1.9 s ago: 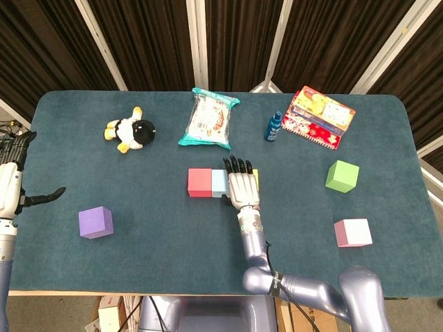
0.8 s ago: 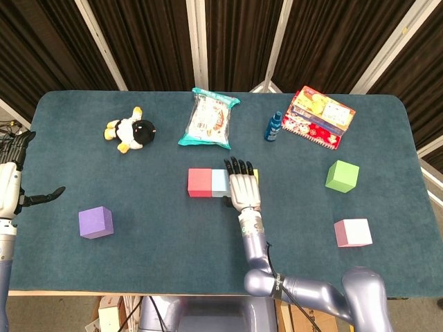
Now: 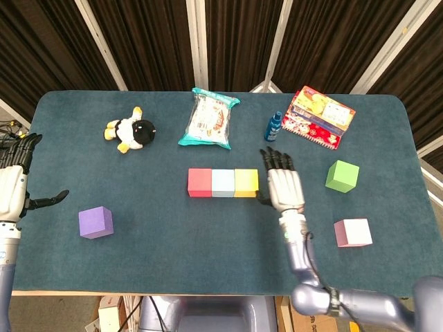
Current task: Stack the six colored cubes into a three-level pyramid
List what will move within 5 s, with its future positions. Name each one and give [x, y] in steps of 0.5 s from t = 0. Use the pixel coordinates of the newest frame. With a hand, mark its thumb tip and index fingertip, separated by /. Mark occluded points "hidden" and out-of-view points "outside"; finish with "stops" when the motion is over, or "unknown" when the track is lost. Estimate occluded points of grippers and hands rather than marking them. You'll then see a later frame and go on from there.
pink cube: [353, 232] [353, 232] [353, 232] [353, 232] [353, 233] [352, 234] [338, 219] [305, 192] [269, 184] [241, 175] [229, 175]
right robot hand: [257, 192]/[261, 150] [307, 199]/[311, 157] [323, 228]/[323, 187] [342, 246]/[338, 204] [354, 250]/[350, 211] [356, 248]/[354, 218] [342, 234]/[340, 203] [310, 207]/[307, 174] [274, 199]/[274, 165] [244, 190]/[247, 157] [232, 189]/[236, 157]

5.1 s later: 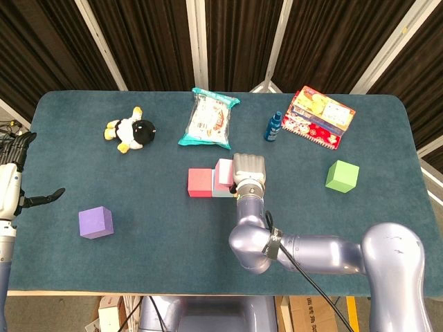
pink cube: [228, 175] [229, 174] [234, 175] [236, 175] stops
right robot hand: [230, 190]/[235, 158] [232, 188]/[234, 157] [238, 190]/[238, 158] [239, 190]/[239, 158] [241, 190]/[241, 158] [241, 190]/[240, 158] [241, 190]/[241, 155] [240, 190]/[240, 151] [240, 191]/[240, 150] [237, 190]/[236, 150] [236, 190]/[234, 148]

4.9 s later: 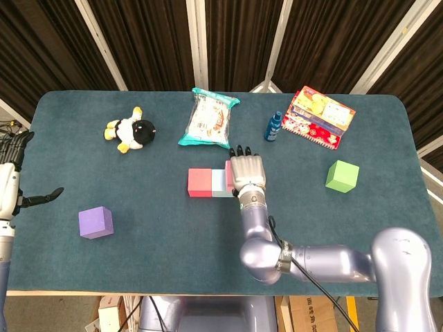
purple cube: [96, 222] [96, 222] [96, 222] [96, 222] [96, 222] [96, 222] [96, 222] [101, 213] [129, 190] [167, 173] [192, 169]
left robot hand: [63, 188]/[33, 132] [60, 187]/[29, 131] [66, 193]/[40, 138] [75, 214]/[59, 161] [82, 234]/[74, 184] [87, 240]/[81, 193] [91, 236]/[88, 192] [97, 226]/[95, 182] [125, 203]/[124, 159] [163, 185]/[165, 140] [189, 181]/[194, 137]
right robot hand: [233, 191]/[231, 149] [255, 186]/[254, 142] [311, 193]/[321, 148] [340, 200]/[356, 156] [348, 201]/[366, 158] stops

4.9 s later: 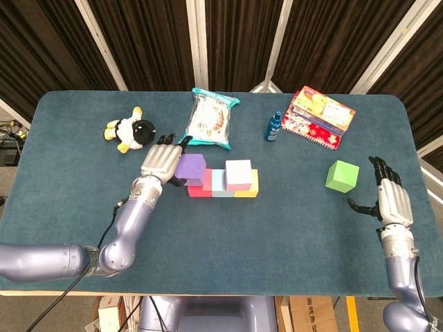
purple cube: [190, 169] [200, 169] [208, 173] [208, 173] [211, 174] stops
left robot hand: [186, 181]/[192, 137] [197, 181]/[202, 137] [204, 183]/[210, 140] [204, 183]/[210, 140] [207, 185]/[213, 142] stops
right robot hand: [348, 199]/[370, 157] [346, 199]/[368, 158] [346, 199]/[368, 158] [345, 199]/[367, 158] [345, 201]/[365, 160] [344, 201]/[365, 160] [345, 201]/[365, 160] [345, 201]/[365, 160] [344, 201]/[364, 161] stops

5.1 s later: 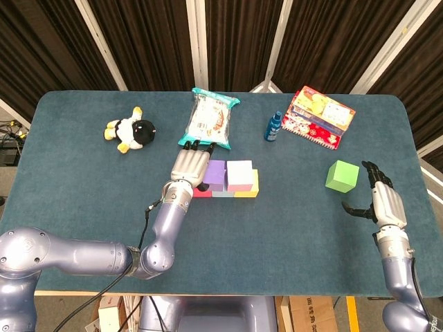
left robot hand: [208, 185]/[215, 143] [209, 186]/[214, 144] [204, 192]/[211, 146] [189, 196]/[197, 147] [181, 203]/[188, 156] [186, 201]/[192, 152] [171, 193]/[175, 140] [136, 197]/[135, 143] [85, 211]/[72, 159] [66, 202]/[45, 148] [63, 201]/[40, 146]
right robot hand: [342, 202]/[362, 162] [342, 202]/[362, 162] [343, 202]/[362, 162] [342, 203]/[361, 163] [341, 205]/[359, 166] [330, 211]/[344, 170] [315, 220]/[325, 178] [305, 224]/[313, 181] [295, 222]/[303, 180] [272, 223]/[277, 181] [258, 221]/[263, 179]

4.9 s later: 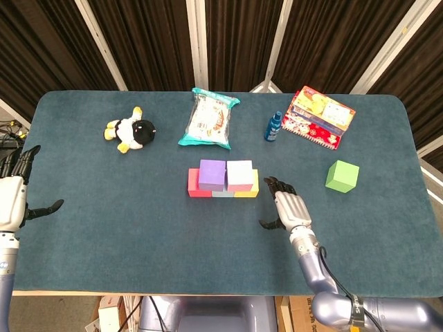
right robot hand: [260, 221]/[264, 179] [253, 221]/[258, 179] [251, 221]/[255, 178] [247, 221]/[252, 178] [247, 222]/[251, 179] [247, 222]/[250, 180] [255, 218]/[259, 175] [284, 205]/[291, 163] [323, 190]/[333, 152] [335, 188]/[346, 153] [336, 185]/[345, 157]

